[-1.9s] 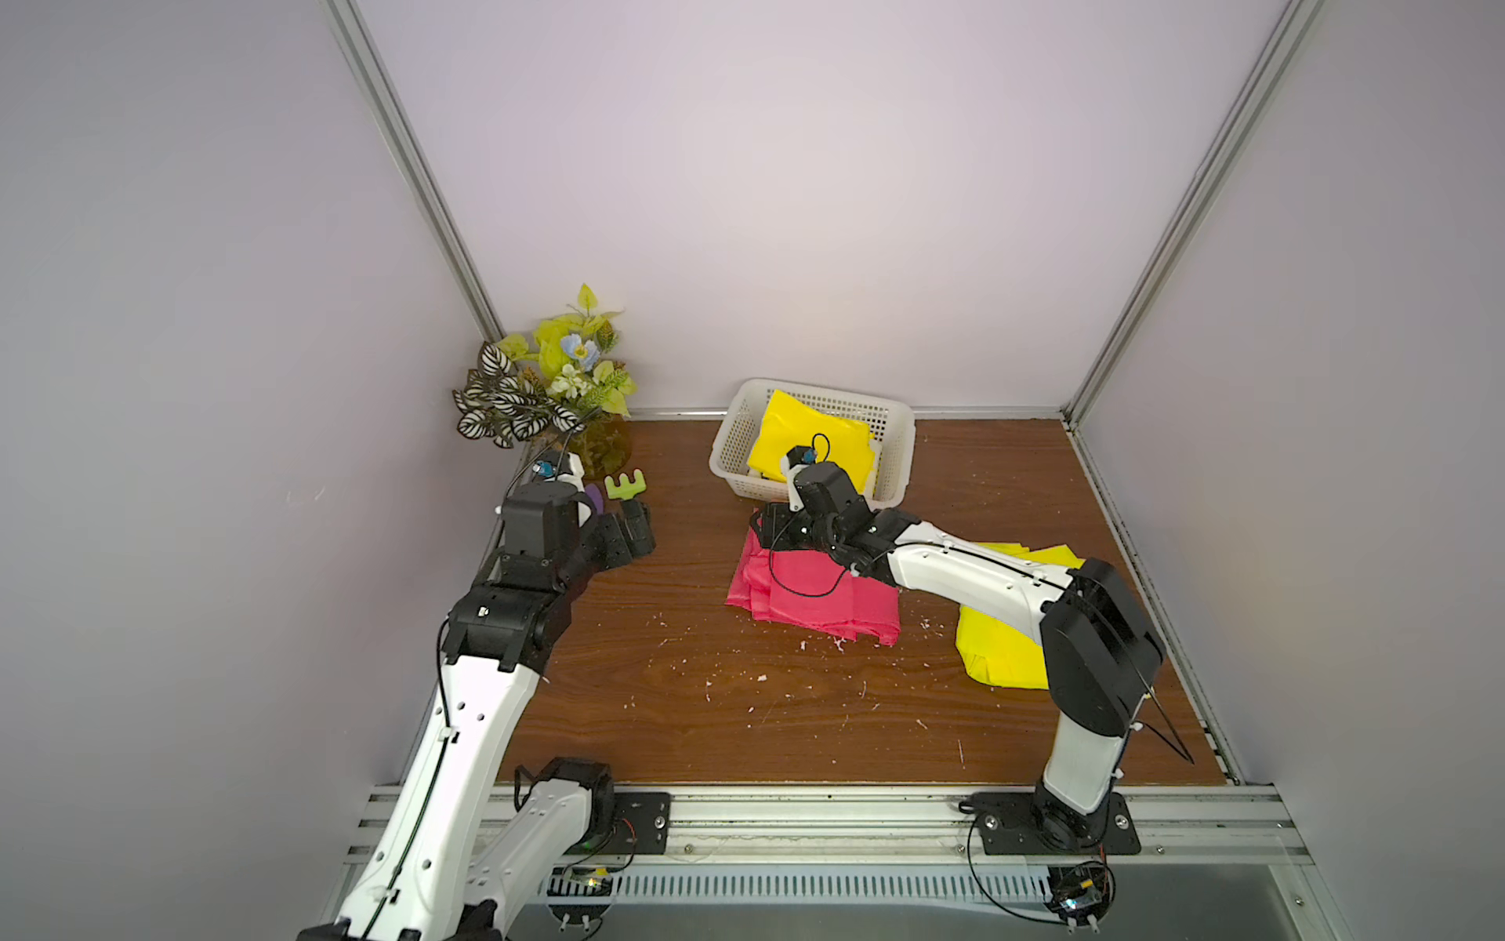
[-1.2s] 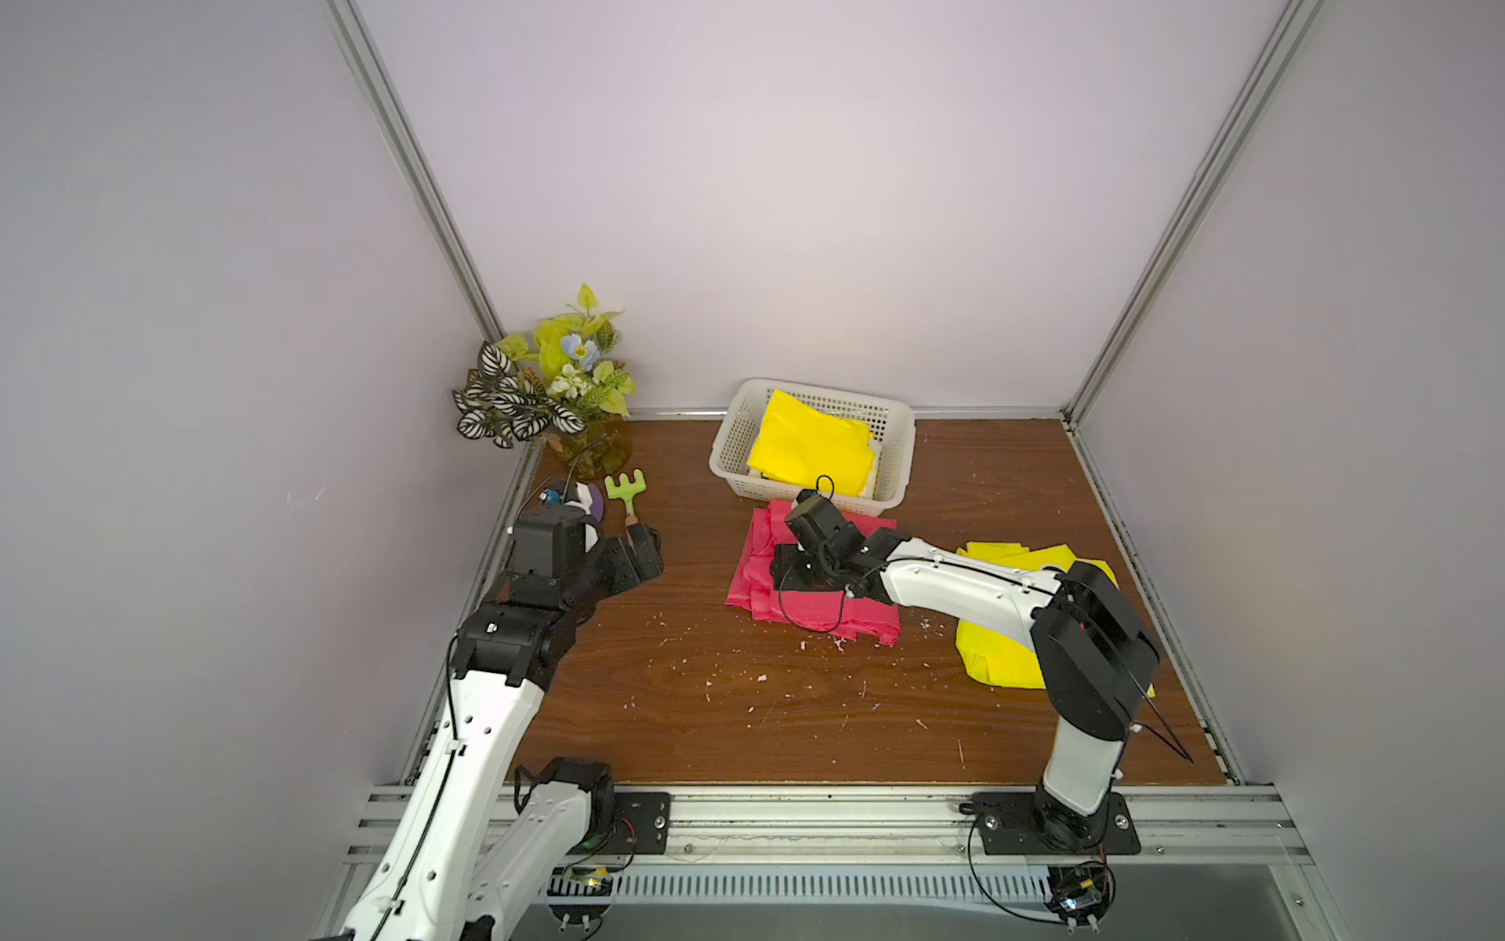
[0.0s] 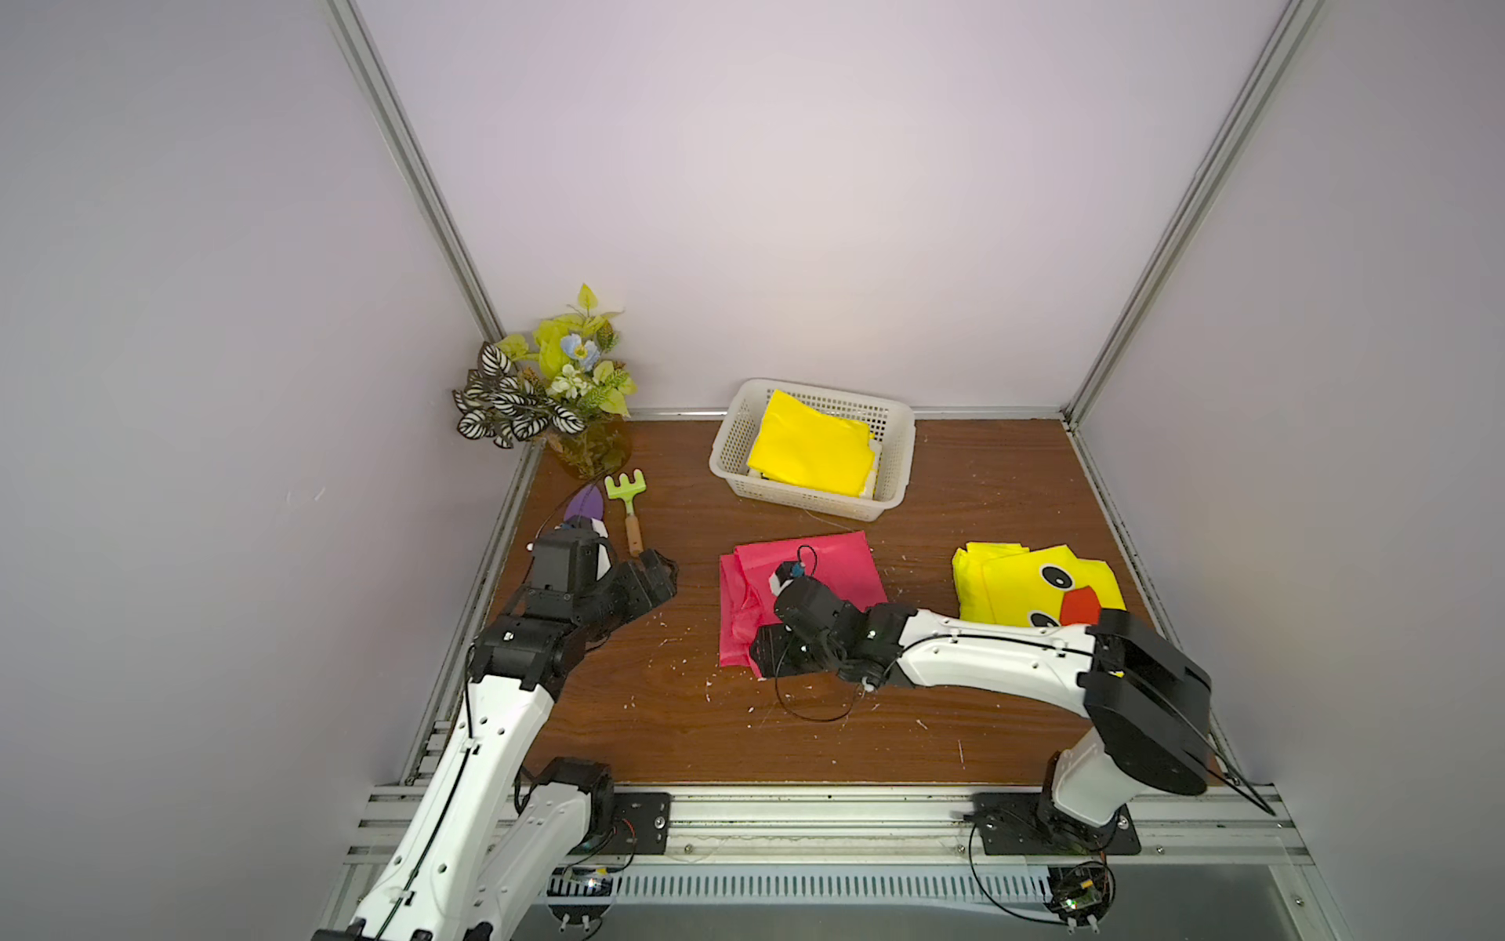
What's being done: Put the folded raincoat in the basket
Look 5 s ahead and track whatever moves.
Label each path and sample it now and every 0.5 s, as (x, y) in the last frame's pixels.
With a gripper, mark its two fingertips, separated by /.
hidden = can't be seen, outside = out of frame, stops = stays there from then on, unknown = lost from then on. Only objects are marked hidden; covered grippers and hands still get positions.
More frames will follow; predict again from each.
robot's left gripper: (626, 597)/(677, 567) (654, 607)/(704, 581) (661, 623)/(707, 595) (665, 634)/(711, 606) (671, 618)/(718, 593) (687, 617)/(733, 595) (727, 621)/(778, 612) (723, 618)/(776, 610) (709, 619)/(762, 610) (730, 623)/(766, 617) (755, 604)/(757, 604)
robot's right gripper: (753, 648)/(783, 644) (840, 558)/(869, 564) (803, 601)/(831, 603) (798, 649)/(830, 649) (842, 588)/(884, 596) (845, 596)/(885, 603) (850, 606)/(891, 613) (851, 610)/(892, 615) (844, 606)/(882, 611) (836, 609)/(867, 615) (846, 616)/(848, 616)

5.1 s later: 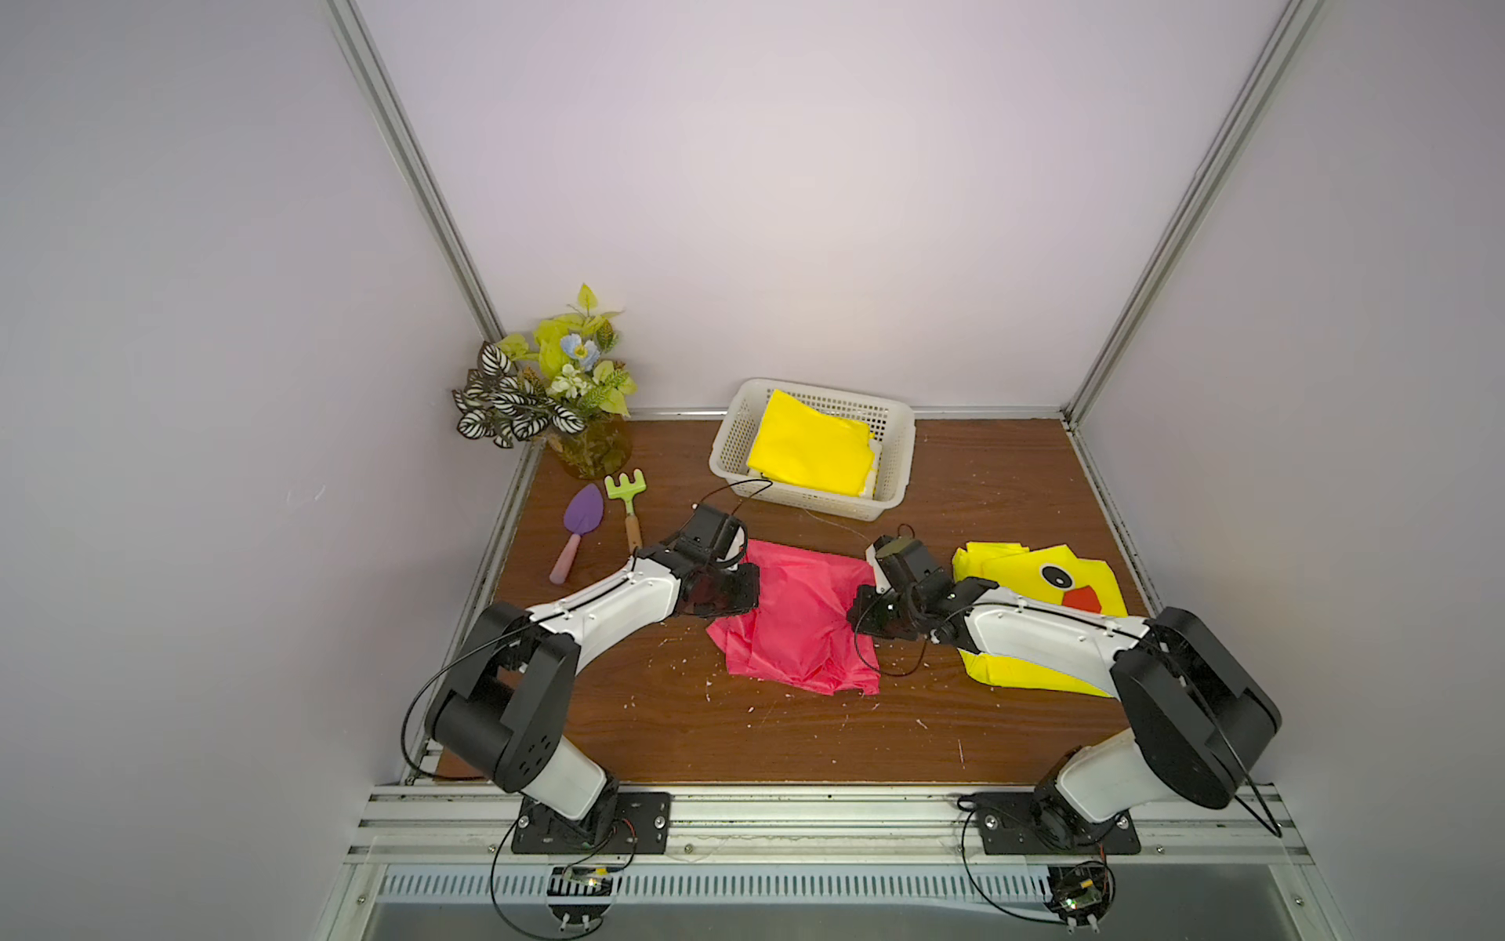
folded pink raincoat: (799, 616) (810, 544) (821, 459) (823, 430) (822, 442) stops
robot's left gripper: (756, 600)/(757, 599) (763, 522)/(765, 522) (780, 438)/(781, 437) (778, 401)/(779, 400) (776, 417)/(781, 415) (756, 434)/(788, 421) (768, 405)/(809, 392) (778, 453)/(818, 440) (748, 432)/(794, 421) (672, 479)/(732, 478) (640, 538)/(699, 530)
robot's right gripper: (847, 614)/(849, 614) (849, 552)/(851, 553) (872, 465)/(874, 466) (865, 424)/(867, 425) (866, 445)/(868, 446) (860, 442)/(875, 451) (858, 404)/(875, 414) (830, 456)/(847, 466) (832, 422)/(851, 429) (907, 450)/(939, 457) (933, 568)/(967, 584)

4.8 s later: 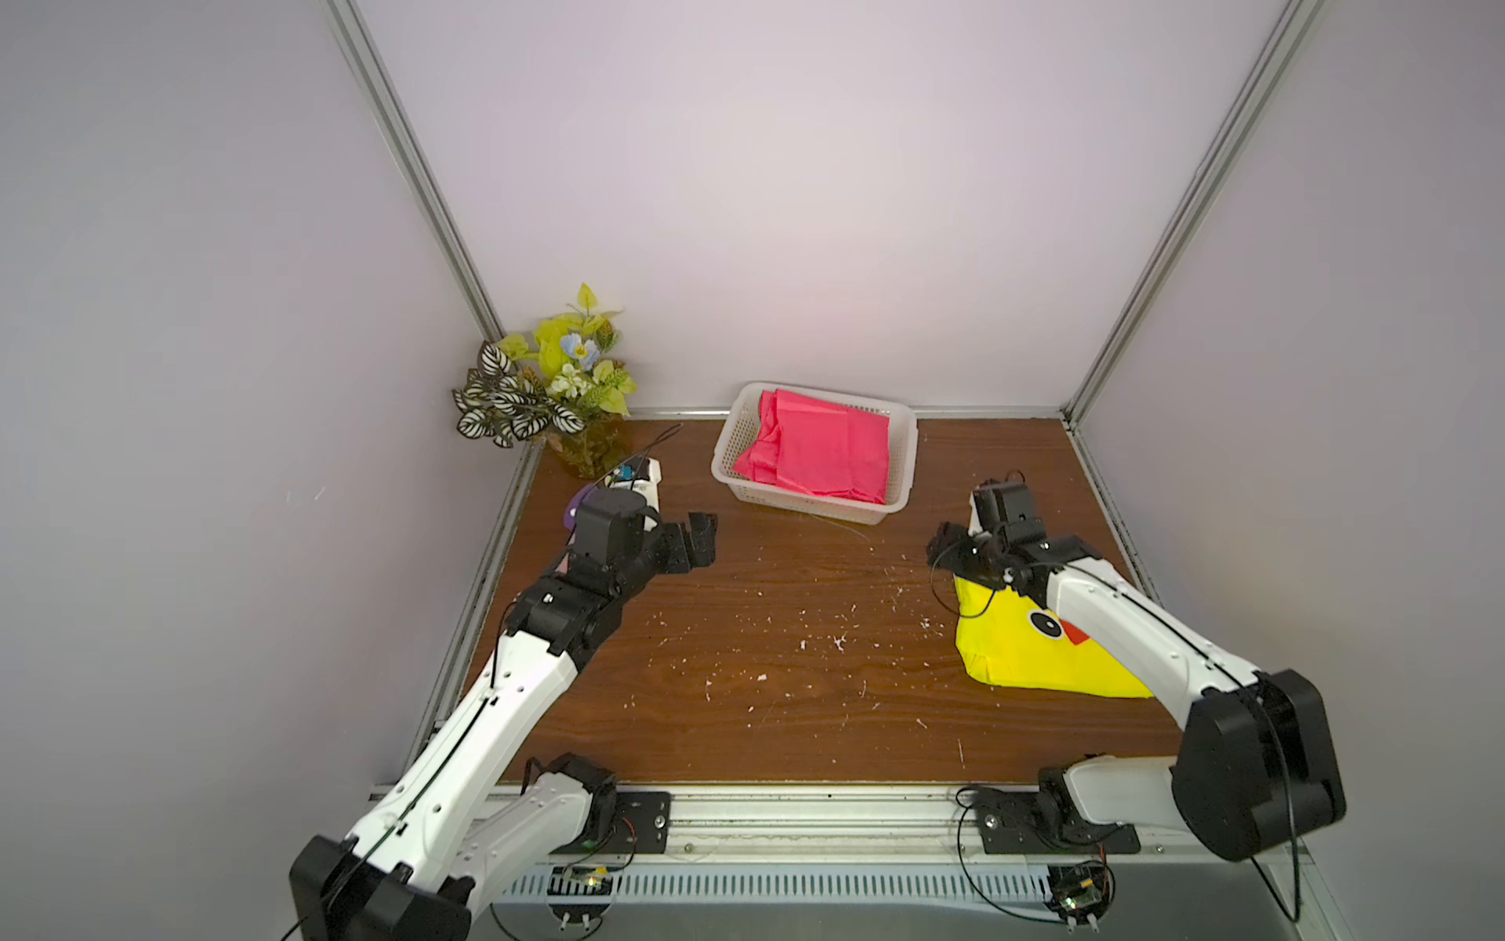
folded yellow duck-face raincoat: (1046, 621) (1046, 621) (1046, 621) (994, 618) (961, 621) (945, 623) (893, 623) (840, 627) (830, 629) stops
robot's left gripper: (653, 523)/(712, 517) (635, 550)/(694, 539) (635, 553)/(694, 543) (638, 577)/(695, 564) (645, 585)/(701, 572) (654, 590)/(707, 575) (651, 613)/(702, 593) (656, 623)/(706, 599) (690, 618)/(740, 600) (716, 634)/(763, 620) (740, 651)/(786, 647)
robot's right gripper: (929, 544)/(963, 558) (931, 588)/(964, 605) (987, 590)/(1024, 612) (944, 609)/(978, 628) (900, 621)/(932, 639) (904, 623)/(933, 637) (857, 630)/(885, 639) (774, 637)/(806, 642) (866, 589)/(900, 599) (873, 618)/(908, 625) (868, 613)/(899, 620)

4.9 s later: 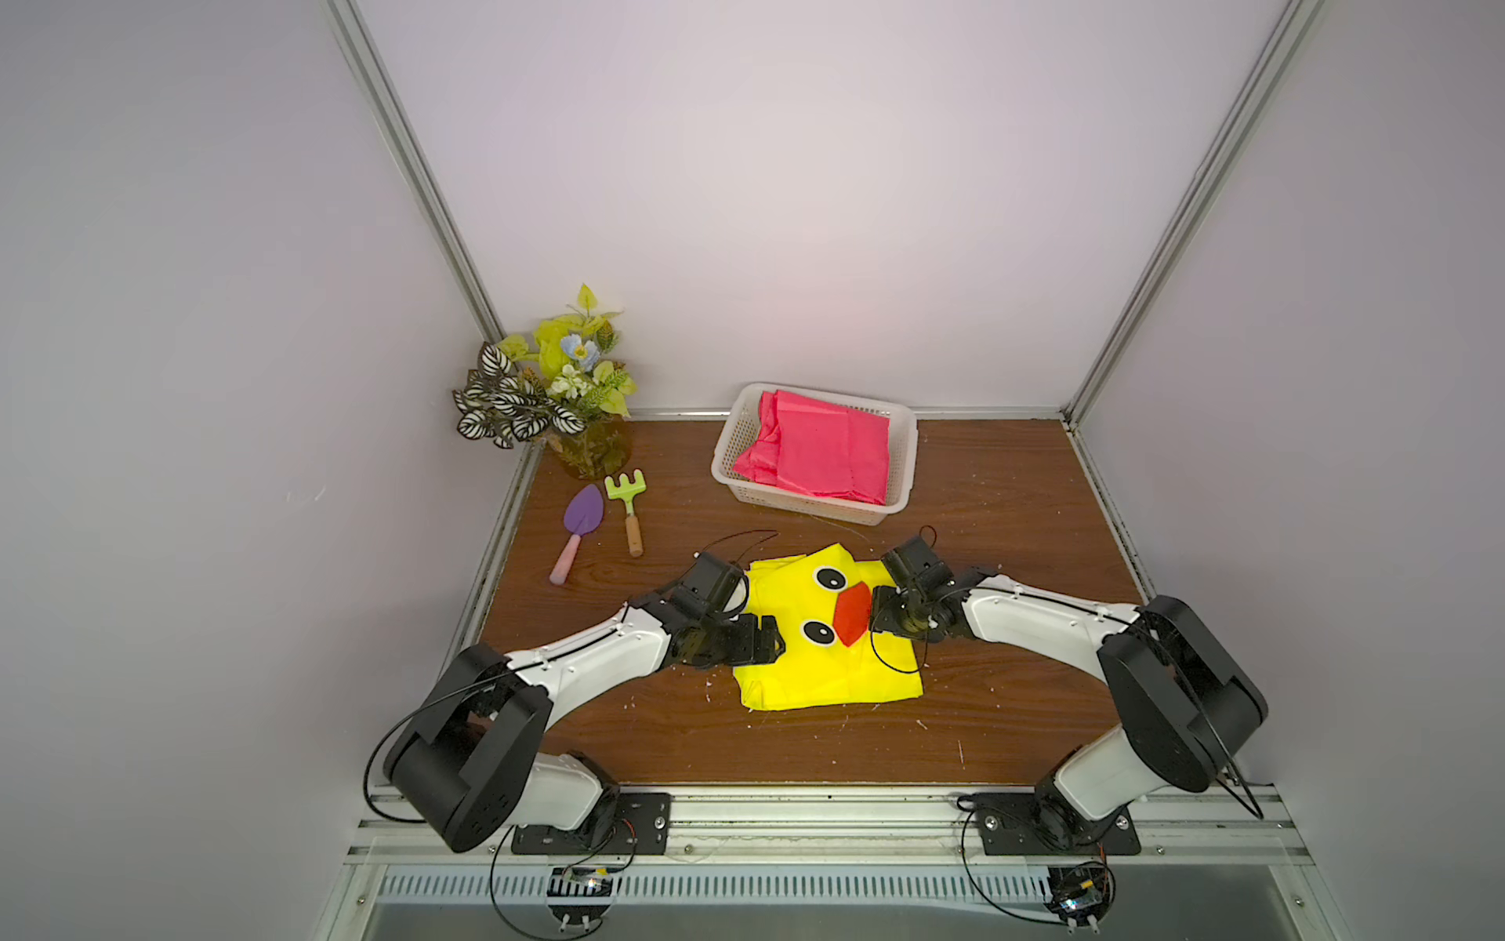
folded yellow duck-face raincoat: (825, 630) (821, 627) (814, 606) (816, 547) (831, 470) (828, 448) stops
robot's left gripper: (735, 653)/(783, 648) (757, 641)/(780, 640) (768, 615)/(769, 615) (768, 556)/(769, 556) (785, 446)/(786, 446) (781, 425)/(792, 423) (758, 430)/(786, 424) (759, 393)/(796, 382) (778, 433)/(815, 420) (665, 419)/(728, 417) (594, 525)/(652, 513)
robot's right gripper: (869, 614)/(901, 621) (868, 618)/(887, 623) (873, 632)/(873, 632) (868, 574)/(869, 574) (897, 471)/(898, 472) (890, 450)/(890, 450) (870, 449)/(884, 455) (868, 415)/(888, 424) (828, 451)/(849, 459) (898, 432)/(950, 436) (998, 556)/(1061, 570)

